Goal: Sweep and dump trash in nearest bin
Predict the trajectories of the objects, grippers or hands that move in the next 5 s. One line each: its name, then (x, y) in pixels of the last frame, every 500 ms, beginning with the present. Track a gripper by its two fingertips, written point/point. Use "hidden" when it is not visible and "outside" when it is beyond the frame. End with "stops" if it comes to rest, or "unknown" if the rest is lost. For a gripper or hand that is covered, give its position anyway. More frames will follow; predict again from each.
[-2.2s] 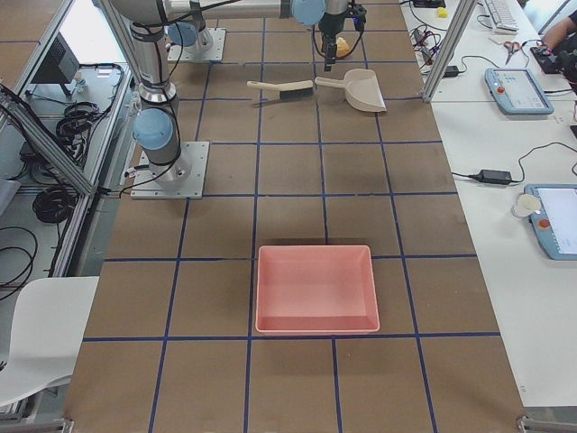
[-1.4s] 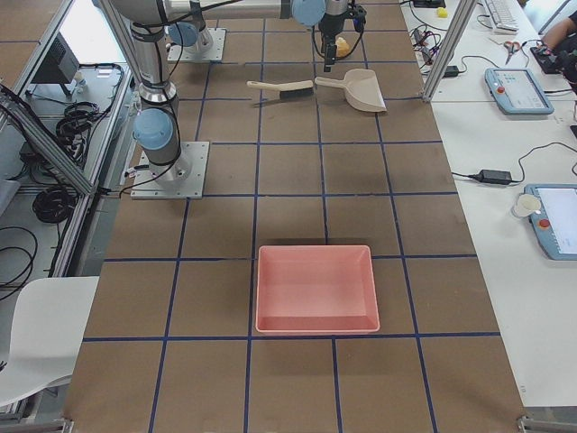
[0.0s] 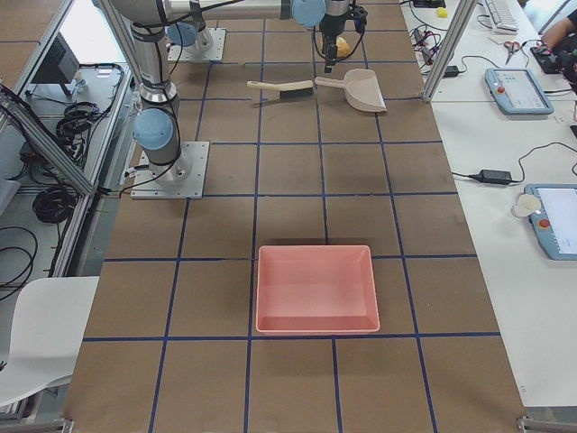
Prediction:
robot's left gripper: outside outside/(310, 10) (319, 14)/(321, 24) (332, 42)/(336, 52) (335, 64)/(339, 74) (330, 74)/(333, 85) (326, 77)/(328, 87) (324, 78)/(327, 88) (324, 80)/(326, 89) (324, 84)/(326, 88) (328, 80)/(330, 84)

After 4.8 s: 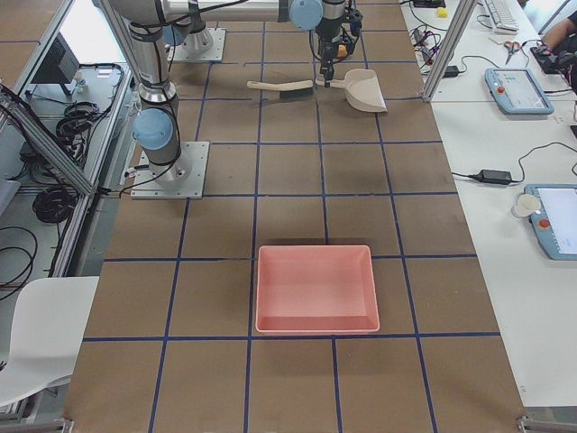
beige dustpan: (359, 89) (366, 73) (373, 57) (375, 42) (367, 33) (363, 30) (359, 27) (355, 24) (352, 21) (343, 23) (340, 21)
beige hand brush with black bristles: (285, 88) (285, 88) (285, 88) (285, 88) (285, 88) (286, 87) (286, 86) (289, 84) (304, 74) (315, 71) (320, 64)
robot's left gripper: (326, 82)/(327, 86) (333, 75)/(334, 78) (342, 57)/(343, 61) (338, 31)/(338, 34) (330, 24)/(329, 27) (324, 20)/(322, 23) (324, 12)/(321, 15) (323, 7)/(320, 10) (322, 2)/(318, 5) (319, 3)/(314, 4) outside
robot's right gripper: (321, 55)/(323, 73) (315, 54)/(318, 71) (300, 49)/(304, 65) (280, 55)/(284, 69) (264, 69)/(269, 83) (257, 79)/(261, 91) (253, 85)/(256, 94) (257, 86)/(259, 90) (271, 73)/(271, 77) (281, 61)/(279, 65) (293, 47)/(290, 50)

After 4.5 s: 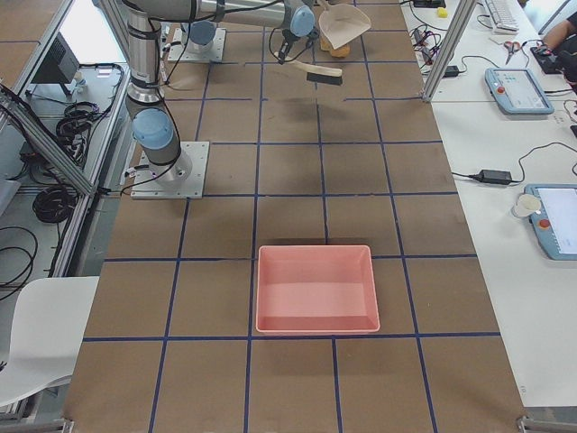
beige dustpan: (343, 23) (340, 21) (337, 19) (335, 19) (333, 21) (331, 23) stops
beige hand brush with black bristles: (316, 71) (320, 64) (324, 57) (327, 51) (326, 51) (325, 50) (325, 49) (326, 47) (327, 45) (325, 40) (323, 36)
orange bread roll: (339, 50) (339, 49) (339, 49) (339, 49) (339, 48) (339, 48) (339, 47) (338, 44) (337, 42) (335, 37) (333, 32)
small yellow-orange lump: hidden hidden hidden (341, 41) (341, 41) (341, 41) (341, 41) (341, 39) (342, 38) (343, 34) (344, 30)
robot's left gripper: (319, 2)/(314, 4) outside outside outside outside outside stops
robot's right gripper: (281, 61)/(279, 65) (293, 47)/(290, 50) (300, 41)/(297, 43) (301, 36)/(298, 38) (303, 36)/(299, 39) (300, 37)/(297, 39) (298, 35)/(295, 38) (299, 39)/(297, 42) (298, 39)/(297, 43) (290, 38)/(290, 42) (287, 39)/(287, 43)

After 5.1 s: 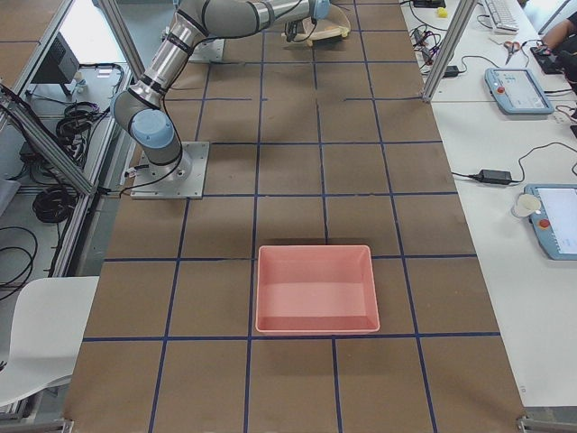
beige dustpan: (328, 26) (328, 27) (329, 27) (329, 28) (329, 25) (332, 20) (334, 15) hidden hidden hidden hidden
beige hand brush with black bristles: (323, 35) (325, 28) (327, 21) (329, 14) (329, 30) (329, 48) (322, 65) (295, 77) (290, 82) (288, 86) (285, 90)
small yellow-orange lump: (344, 30) (344, 29) (344, 29) (344, 29) (345, 26) (350, 19) (353, 14) hidden hidden hidden hidden
robot's left gripper: outside outside/(305, 0) (310, 1)/(305, 2) (311, 4)/(306, 5) (310, 3)/(305, 4) (311, 1)/(306, 2) outside outside outside outside outside
robot's right gripper: (287, 39)/(287, 43) (288, 38)/(289, 42) (293, 31)/(295, 35) (298, 23)/(299, 27) (298, 27)/(297, 32) (303, 39)/(301, 43) (289, 57)/(287, 61) (264, 71)/(263, 75) (254, 80)/(254, 84) (253, 83)/(253, 88) (253, 85)/(253, 90)

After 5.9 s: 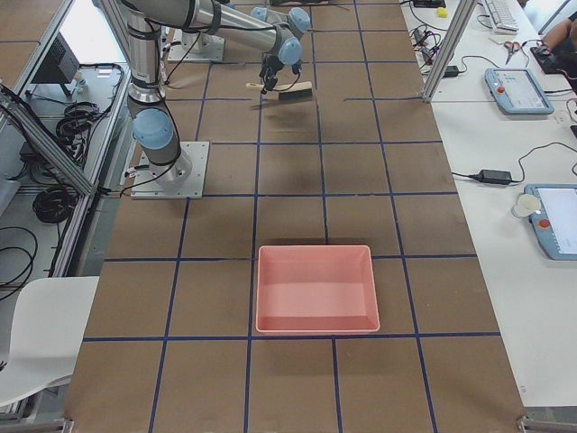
beige dustpan: hidden hidden hidden hidden hidden hidden hidden hidden (360, 5) (360, 24) (361, 49)
robot's left gripper: outside outside outside outside outside outside outside outside outside (337, 4)/(335, 7) (336, 32)/(335, 36)
robot's right gripper: (260, 79)/(261, 94) (285, 66)/(287, 82) (306, 58)/(310, 76) (315, 50)/(322, 68) (311, 59)/(318, 77) (308, 57)/(314, 75) stops

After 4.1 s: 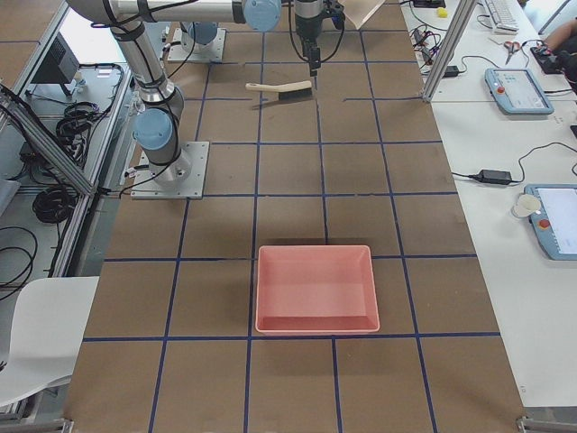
beige dustpan: (360, 5) (360, 29) (361, 54) (362, 78) (356, 86) (352, 92) stops
robot's left gripper: outside (338, 10)/(336, 13) (334, 37)/(334, 41) (328, 63)/(327, 66) (321, 71)/(320, 75) (324, 63)/(323, 69) (318, 20)/(320, 31) outside outside stops

